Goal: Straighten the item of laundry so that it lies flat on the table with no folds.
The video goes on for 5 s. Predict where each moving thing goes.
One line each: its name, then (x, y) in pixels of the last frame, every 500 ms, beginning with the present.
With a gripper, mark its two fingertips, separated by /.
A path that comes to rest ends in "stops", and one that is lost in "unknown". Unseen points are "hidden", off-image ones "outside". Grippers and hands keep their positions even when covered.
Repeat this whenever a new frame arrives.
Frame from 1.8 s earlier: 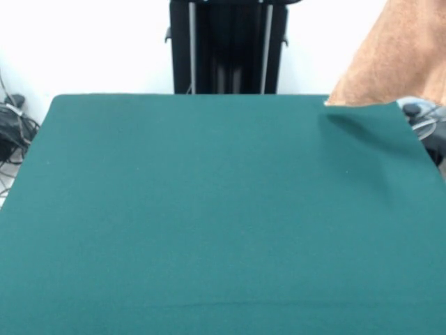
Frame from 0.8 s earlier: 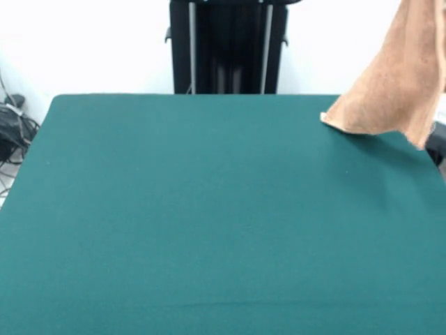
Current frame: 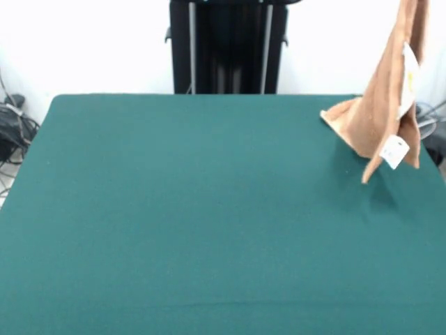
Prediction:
orange towel: (385, 96) (370, 107) (362, 121) (360, 131) (358, 134) (352, 135) (344, 135) (336, 135) (325, 139) (316, 147) (310, 153)
gripper: outside outside (377, 35)/(377, 35) (352, 62)/(352, 62) (333, 73)/(333, 73) (316, 83)/(316, 83) (293, 86)/(293, 86) (278, 87)/(278, 87) (255, 97)/(255, 97) (233, 119)/(233, 119) (222, 144)/(222, 144)

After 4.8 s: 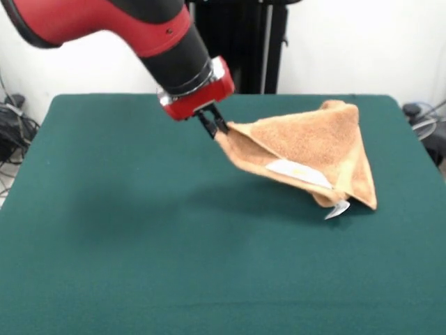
orange towel: (312, 151) (307, 156) (300, 159) (282, 158) (249, 164) (228, 171) (216, 175) (203, 180) (190, 183) (187, 188) (187, 191)
gripper: (225, 135)/(225, 135) (218, 156)/(218, 156) (207, 160)/(207, 160) (188, 151)/(188, 151) (147, 156)/(147, 156) (126, 174)/(126, 174) (115, 184)/(115, 184) (98, 184)/(98, 184) (82, 183)/(82, 183) (82, 181)/(78, 185) (88, 173)/(63, 190)

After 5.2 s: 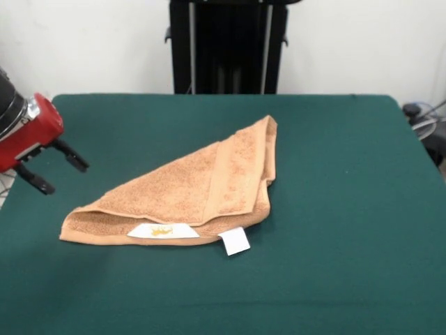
gripper: (84, 171)/(60, 188) (81, 149)/(54, 167) (99, 120)/(68, 135) (151, 102)/(121, 113) (210, 98)/(183, 107) (246, 94)/(221, 101) (256, 98)/(232, 103) (269, 112)/(246, 116) (274, 131)/(252, 135) (268, 145)/(246, 149) (260, 155)/(238, 159)

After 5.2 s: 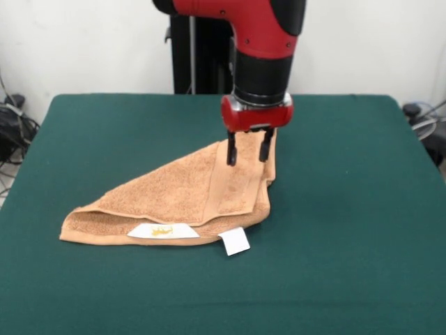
gripper: (263, 159)/(240, 163) (276, 169)/(255, 173) (279, 173)/(257, 178) (269, 173)/(248, 176) (272, 170)/(251, 172) (275, 175)/(254, 177) (268, 178)/(247, 180) (266, 179)/(246, 179) (264, 177)/(244, 177) (254, 178)/(254, 178) (254, 178)/(254, 178)

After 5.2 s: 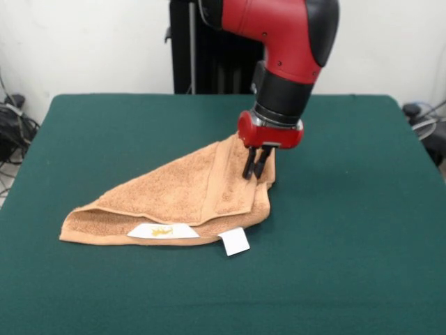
orange towel: (187, 191) (187, 191) (190, 189) (190, 187) (189, 185) (188, 186) (189, 185) stops
gripper: (254, 178)/(254, 178) (256, 171)/(256, 171) (261, 144)/(261, 144) (225, 136)/(225, 136) (203, 132)/(203, 132) (212, 139)/(212, 139) (222, 139)/(222, 139) (221, 127)/(221, 127) (218, 116)/(218, 116) (216, 116)/(216, 116) (230, 115)/(209, 114)

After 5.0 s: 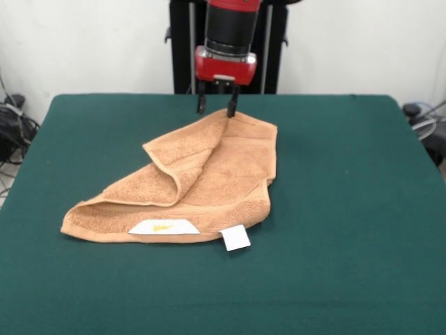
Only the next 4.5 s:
gripper: (230, 115)/(209, 114) (235, 114)/(214, 113) (238, 117)/(216, 116) (240, 120)/(218, 119) (242, 122)/(220, 122) (241, 125)/(220, 126) (239, 120)/(218, 120) (233, 121)/(211, 122) (230, 124)/(207, 124) (221, 128)/(199, 128)

